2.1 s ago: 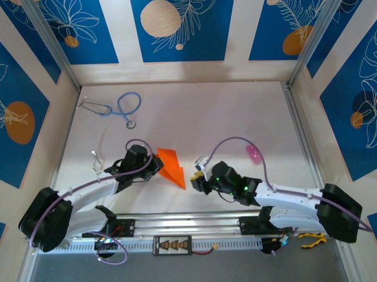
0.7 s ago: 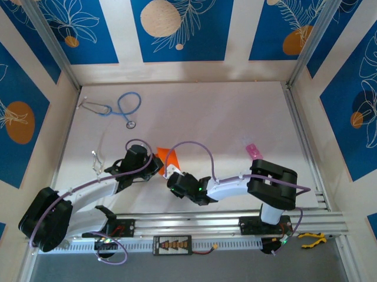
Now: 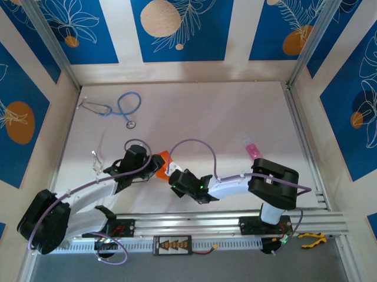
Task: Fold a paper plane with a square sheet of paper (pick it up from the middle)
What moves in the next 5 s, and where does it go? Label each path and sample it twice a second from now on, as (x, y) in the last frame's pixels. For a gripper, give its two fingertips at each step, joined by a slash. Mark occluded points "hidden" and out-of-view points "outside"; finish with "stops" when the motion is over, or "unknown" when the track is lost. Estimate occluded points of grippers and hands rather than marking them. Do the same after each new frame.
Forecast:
orange folded paper: (167, 168) (168, 168) (169, 169) (170, 168) (172, 168) (173, 168) stops
robot's left gripper: (159, 165)/(163, 162) (151, 164)/(158, 158) (157, 165)/(161, 161) (165, 166)/(167, 164) (171, 164)/(173, 163) (175, 165)/(176, 164) (169, 162)/(170, 161) (167, 170)/(167, 170) stops

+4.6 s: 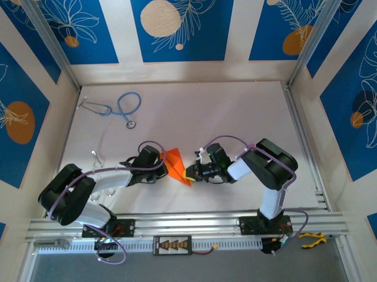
robot's left gripper: (166, 172)/(166, 172) (166, 172)/(166, 172) (174, 163)/(174, 162) (177, 164)/(177, 164) stops
robot's right gripper: (184, 175)/(184, 175) (184, 174)/(184, 174) (184, 174)/(184, 174) (184, 174)/(184, 174) (184, 174)/(184, 174) (184, 174)/(184, 174) (185, 174)/(185, 174) (186, 179)/(190, 181) (188, 181)/(189, 181) (191, 178)/(194, 179) (181, 172)/(181, 172)

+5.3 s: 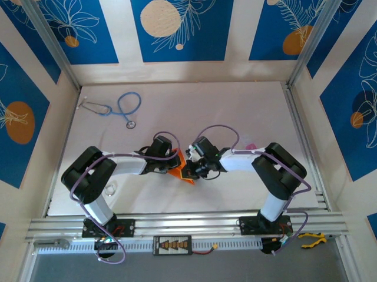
robot's right gripper: (182, 176)/(183, 176) (187, 180)/(187, 180) (187, 174)/(190, 174) (189, 179)/(194, 179) (191, 181)/(194, 180) (192, 181)/(193, 181) (192, 177)/(195, 177) (179, 173)/(179, 173) (190, 182)/(190, 182) (190, 177)/(190, 178) (187, 176)/(187, 176)

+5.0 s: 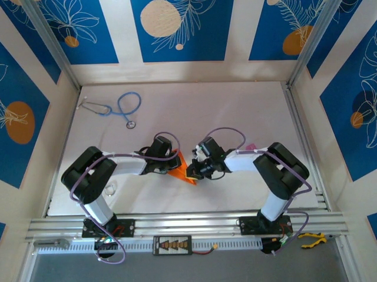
robot's left gripper: (180, 164)/(180, 164) (180, 164)/(180, 164) (180, 164)/(180, 164) (180, 164)/(180, 164) (180, 164)/(180, 164) (180, 164)/(180, 164) (180, 164)/(180, 164) (180, 164)/(180, 164) (180, 164)/(180, 164) (178, 164)/(178, 164) (168, 159)/(168, 159)

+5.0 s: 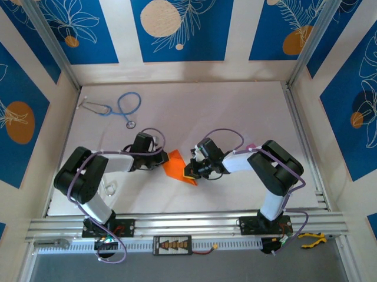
robot's left gripper: (167, 159)/(167, 159) (164, 147)/(164, 147) (174, 163)/(174, 163) (161, 156)/(161, 156) (161, 157)/(161, 156) (172, 162)/(172, 162) (168, 161)/(168, 161) (160, 156)/(160, 156) (176, 159)/(176, 159) (181, 166)/(181, 166) (181, 166)/(181, 166)
robot's right gripper: (185, 175)/(185, 175) (186, 176)/(186, 177) (186, 177)/(186, 177) (186, 177)/(186, 177) (186, 177)/(186, 177) (186, 177)/(187, 177) (186, 177)/(187, 177) (186, 177)/(187, 177) (187, 178)/(188, 178) (189, 178)/(189, 179) (197, 188)/(197, 188)

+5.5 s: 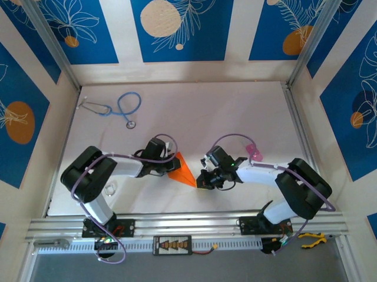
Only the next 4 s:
orange folded paper: (180, 170) (177, 171) (177, 171) (177, 171) (177, 171) (177, 171) (177, 171) (177, 171) (185, 160)
robot's left gripper: (180, 166)/(180, 166) (176, 166)/(177, 166) (176, 166)/(177, 166) (176, 166)/(176, 166) (176, 166)/(176, 166) (176, 166)/(176, 166) (176, 166)/(176, 166) (176, 165)/(177, 164) (165, 152)/(170, 150)
robot's right gripper: (198, 186)/(198, 186) (195, 180)/(197, 181) (194, 182)/(197, 184) (196, 180)/(199, 181) (196, 184)/(199, 185) (193, 184)/(196, 185) (191, 183)/(193, 184) (190, 181)/(191, 181) (197, 172)/(198, 172)

